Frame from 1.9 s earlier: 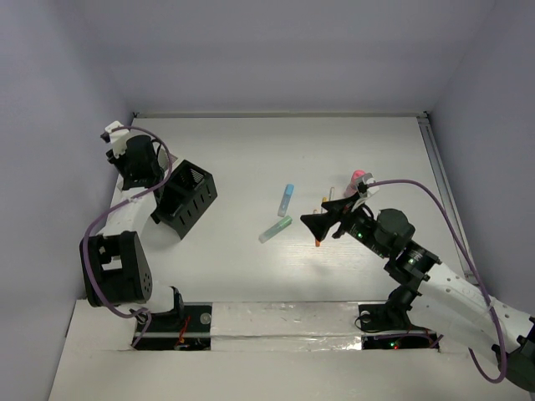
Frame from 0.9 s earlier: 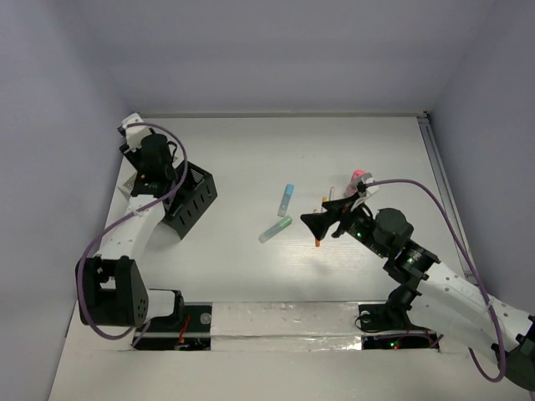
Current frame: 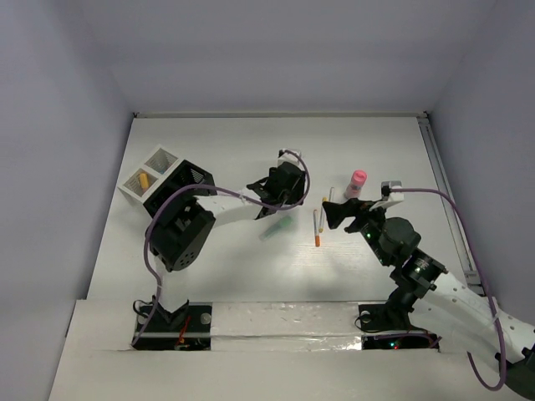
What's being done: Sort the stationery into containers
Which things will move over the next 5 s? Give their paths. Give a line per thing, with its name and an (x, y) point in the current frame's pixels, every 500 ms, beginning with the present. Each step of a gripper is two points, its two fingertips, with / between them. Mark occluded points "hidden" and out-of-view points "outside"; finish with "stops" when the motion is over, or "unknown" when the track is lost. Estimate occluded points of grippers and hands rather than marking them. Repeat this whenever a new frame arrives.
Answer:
robot's left gripper: (284, 191)/(297, 193) (283, 193)/(291, 195) (278, 179)/(282, 179) (174, 109)/(178, 107) (132, 159)/(136, 156) (125, 160)/(129, 157) (124, 165)/(128, 162) (124, 165)/(134, 160) (195, 137)/(207, 135) (279, 212)/(289, 217) (287, 218)/(297, 223)
robot's right gripper: (325, 199)/(350, 198) (321, 202)/(345, 200) (318, 203)/(342, 200) (314, 206)/(337, 202) (315, 206)/(337, 201) (314, 207)/(336, 202) (315, 206)/(337, 201) (316, 206)/(338, 201) (317, 204)/(339, 200) (320, 201)/(344, 199) (320, 201)/(344, 199)

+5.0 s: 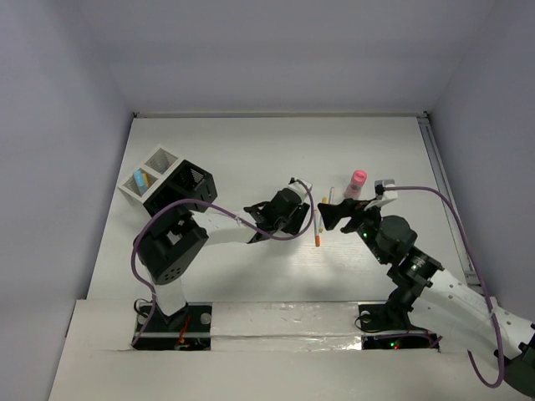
robot's left gripper: (287, 218)/(297, 223) (280, 219)/(291, 225) (282, 221)/(286, 223) (271, 211)/(275, 212) (206, 131)/(210, 130) (126, 147)/(129, 143) (109, 149)/(113, 146) (114, 151)/(118, 148) (115, 154)/(123, 148) (127, 130)/(138, 122) (153, 154)/(183, 152)

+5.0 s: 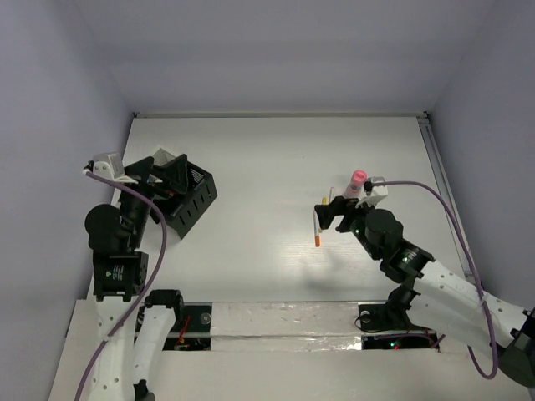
pink-capped bottle: (355, 185) hidden (355, 185) (355, 180) (341, 150) (216, 179) (176, 173) (174, 183) (167, 198) stops
robot's left gripper: (153, 155)/(183, 152) (172, 184)/(203, 189) (171, 184)/(202, 189) (176, 183)/(207, 188) (167, 183)/(199, 184) (128, 197)/(156, 180) (118, 203)/(143, 181) (120, 202)/(146, 181) (122, 201)/(148, 181) (123, 201)/(150, 181) (127, 197)/(155, 180)
robot's right gripper: (317, 203)/(343, 202) (341, 182)/(370, 189) (349, 175)/(377, 182) (352, 175)/(365, 178) (339, 142)/(352, 144) (218, 171)/(228, 164) (177, 169)/(186, 161) (170, 188)/(179, 179) (167, 189)/(179, 175) (194, 180)/(206, 170) (307, 193)/(326, 192)

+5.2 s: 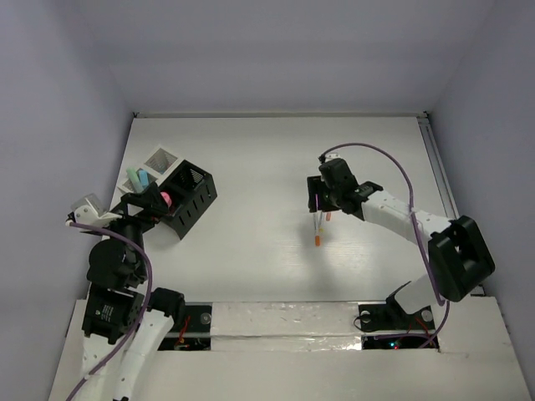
orange-capped white marker: (317, 228) (317, 228) (318, 227) (313, 224) (288, 209) (214, 151) (202, 158) (194, 169) (188, 178) stops
robot's right gripper: (311, 204)/(329, 202) (310, 213)/(321, 211) (313, 215)/(320, 214) (310, 214)/(313, 213) (281, 196)/(284, 195) (211, 133)/(213, 132) (177, 144)/(179, 144) (183, 156)/(186, 155) (186, 157)/(200, 149) (295, 166)/(310, 166) (328, 193)/(341, 194)

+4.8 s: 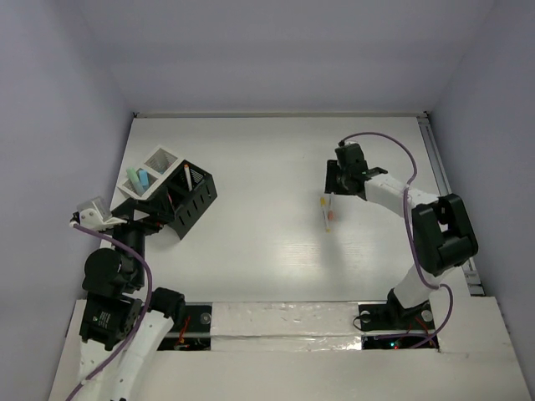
salmon-capped white marker: (331, 204) (333, 204) (317, 197) (254, 175) (198, 158) (181, 166) (186, 180) stops
yellow-capped white marker: (325, 215) (325, 215) (325, 215) (325, 215) (325, 215) hidden hidden (325, 215) (325, 215) (325, 214) (298, 198)
robot's right gripper: (328, 187)/(342, 188) (331, 194)/(337, 194) (338, 189)/(339, 189) (260, 145)/(261, 145) (193, 142)/(194, 141) (178, 152)/(179, 151) (184, 159)/(200, 150) (284, 174)/(303, 171) (323, 199)/(340, 198) (325, 202)/(327, 202) (292, 185)/(294, 184)

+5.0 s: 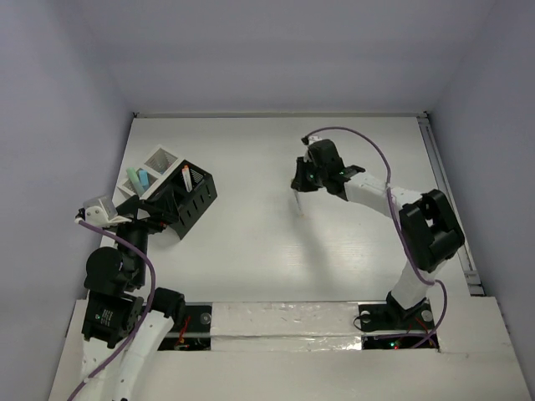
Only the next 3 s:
yellow-capped white marker: (298, 198) (217, 150) (186, 154) (186, 169) (188, 180) stops
robot's left gripper: (139, 191)/(170, 183) (140, 191)/(170, 182) (140, 191)/(171, 182) (140, 191)/(171, 182) (140, 191)/(171, 182) (147, 187)/(178, 179) (168, 177)/(199, 179)
robot's right gripper: (292, 185)/(294, 184) (213, 135)/(214, 134) (180, 139)/(181, 138) (181, 152)/(183, 151) (181, 161)/(189, 155) (233, 158)/(255, 142) (336, 141)/(367, 142)

